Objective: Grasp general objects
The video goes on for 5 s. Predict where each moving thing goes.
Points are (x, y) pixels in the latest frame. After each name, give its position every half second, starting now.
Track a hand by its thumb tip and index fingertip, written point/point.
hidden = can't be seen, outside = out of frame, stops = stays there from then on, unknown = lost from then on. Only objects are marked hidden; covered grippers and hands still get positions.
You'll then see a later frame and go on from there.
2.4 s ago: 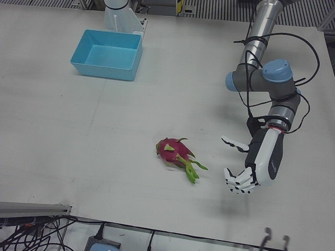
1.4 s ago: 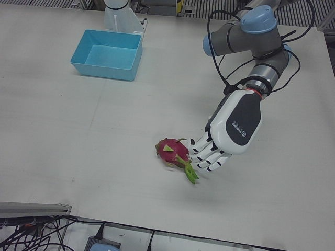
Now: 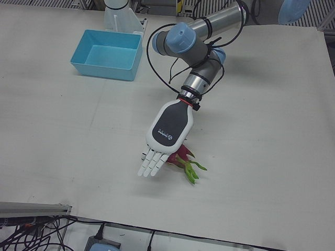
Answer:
pink dragon fruit with green leaves: (177, 156) (177, 156) (177, 156) (177, 156) (178, 156) (179, 156) (179, 154) (170, 147) (150, 133) (123, 115) (103, 90)
white five-fingered robot hand: (159, 139)/(143, 159) (165, 144)/(150, 167) (168, 145)/(154, 169) (169, 145)/(155, 167) (169, 146)/(157, 165) (169, 147)/(158, 162) (168, 146)/(159, 160) (160, 138)/(150, 152) (141, 124)/(130, 136) (117, 106)/(103, 116) (98, 82)/(83, 89)

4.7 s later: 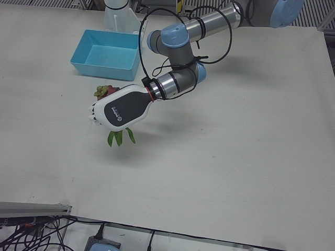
pink dragon fruit with green leaves: (113, 108) (97, 80) (82, 52) (74, 33) (80, 29) (85, 26) (85, 42) (94, 51) (106, 56) stops
white five-fingered robot hand: (108, 99)/(93, 108) (92, 72)/(77, 79) (75, 45)/(60, 50) (67, 26)/(51, 30) (72, 23)/(58, 26) (78, 20)/(64, 23) (77, 20)/(59, 15) (71, 25)/(53, 24) (66, 35)/(50, 42) (81, 84)/(65, 93) (116, 122)/(103, 136)

